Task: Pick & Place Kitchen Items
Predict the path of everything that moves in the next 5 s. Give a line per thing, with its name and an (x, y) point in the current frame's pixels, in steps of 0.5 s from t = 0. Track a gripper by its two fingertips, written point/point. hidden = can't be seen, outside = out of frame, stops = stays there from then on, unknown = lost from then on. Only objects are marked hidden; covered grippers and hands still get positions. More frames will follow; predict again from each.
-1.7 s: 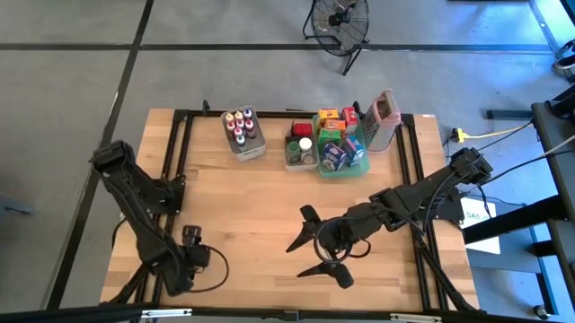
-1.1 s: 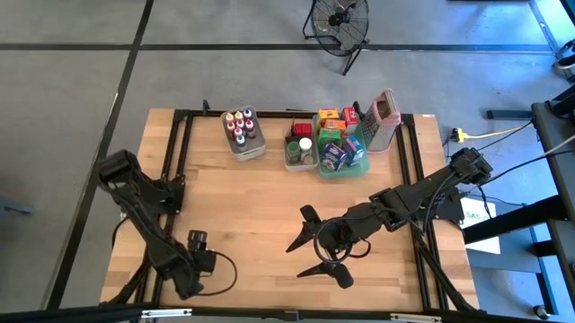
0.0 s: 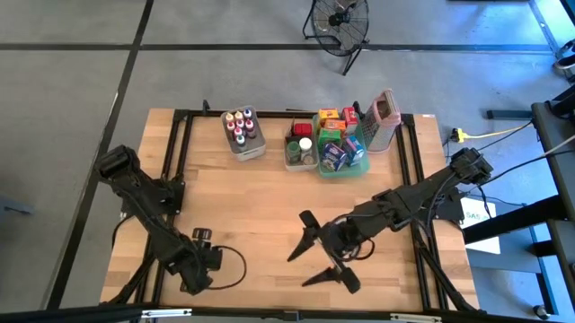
robot's left gripper: (207, 257)/(205, 269) (234, 215)/(233, 227) (268, 177)/(268, 189) (295, 156)/(294, 167) (295, 154)/(295, 163) (294, 151)/(295, 160) (296, 156)/(296, 166) (296, 154)/(297, 166) (289, 143)/(289, 155) (261, 135)/(261, 135) (225, 138)/(225, 139)
robot's right gripper: (301, 285)/(288, 262) (371, 321)/(347, 296) (362, 293)/(351, 266) (369, 268)/(361, 240) (363, 248)/(359, 221) (360, 242)/(357, 216) (361, 242)/(358, 216) (362, 242)/(358, 216) (376, 226)/(372, 201) (392, 193)/(392, 189) (405, 169)/(405, 169)

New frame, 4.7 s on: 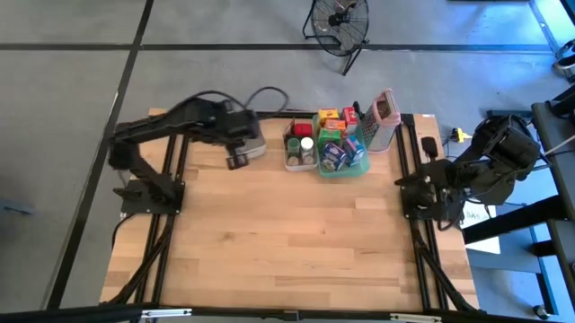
robot's left gripper: (243, 137)/(243, 137) (220, 147)/(220, 147) (223, 162)/(223, 163) (228, 175)/(228, 175) (232, 181)/(232, 181) (233, 182)/(233, 182) (233, 194)/(233, 194) (232, 197)/(232, 197) (233, 192)/(233, 193) stops
robot's right gripper: (395, 185)/(395, 185) (415, 159)/(415, 159) (407, 172)/(407, 172) (389, 199)/(389, 199) (394, 227)/(394, 227) (382, 231)/(382, 231) (384, 235)/(384, 235) (389, 241)/(388, 240) (393, 246)/(393, 246) stops

